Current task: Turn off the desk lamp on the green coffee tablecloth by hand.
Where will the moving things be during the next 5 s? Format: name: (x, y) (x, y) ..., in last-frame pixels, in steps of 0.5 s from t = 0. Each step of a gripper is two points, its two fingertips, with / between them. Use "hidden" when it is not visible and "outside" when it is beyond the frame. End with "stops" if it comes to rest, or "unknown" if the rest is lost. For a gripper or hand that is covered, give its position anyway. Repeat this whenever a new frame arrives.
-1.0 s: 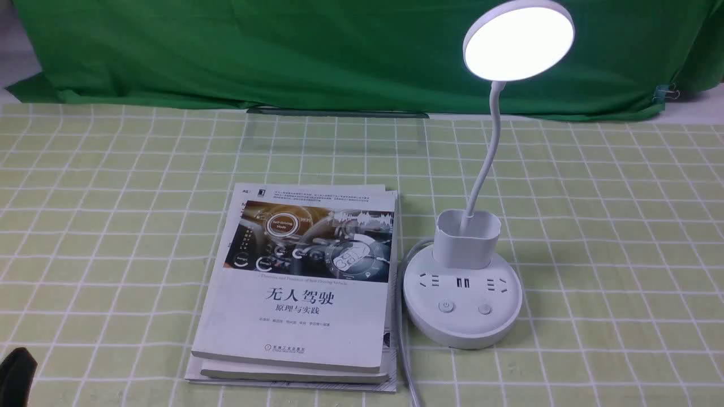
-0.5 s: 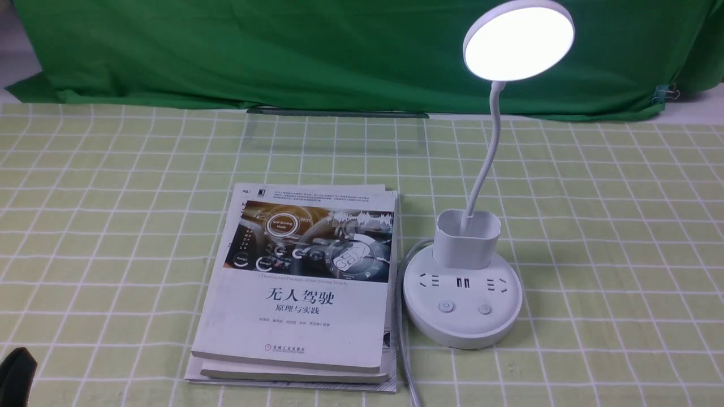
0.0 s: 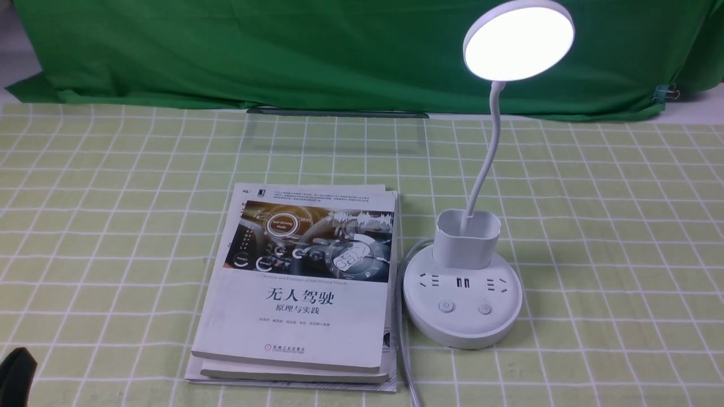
robot's right gripper: outside outside outside (610, 297)/(615, 295) (496, 282)/(500, 280) (471, 279)/(475, 278) (468, 286)/(472, 285) (468, 274)/(471, 273) (468, 283)/(472, 281) (497, 264)/(501, 262) (585, 310)/(590, 308)

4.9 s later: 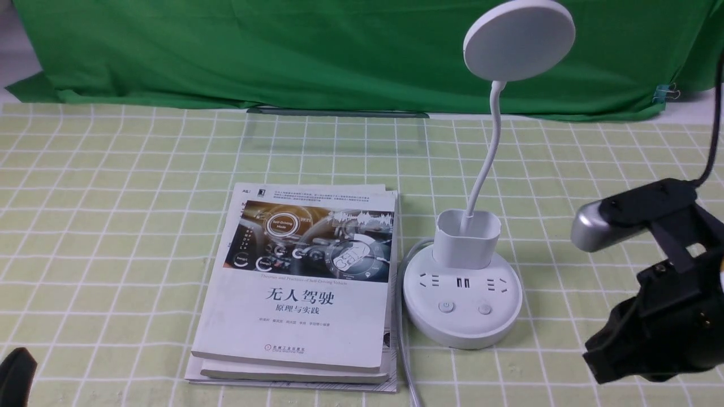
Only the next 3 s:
robot's right gripper: (575, 315)/(580, 313) (613, 275)/(617, 273) outside outside outside stops

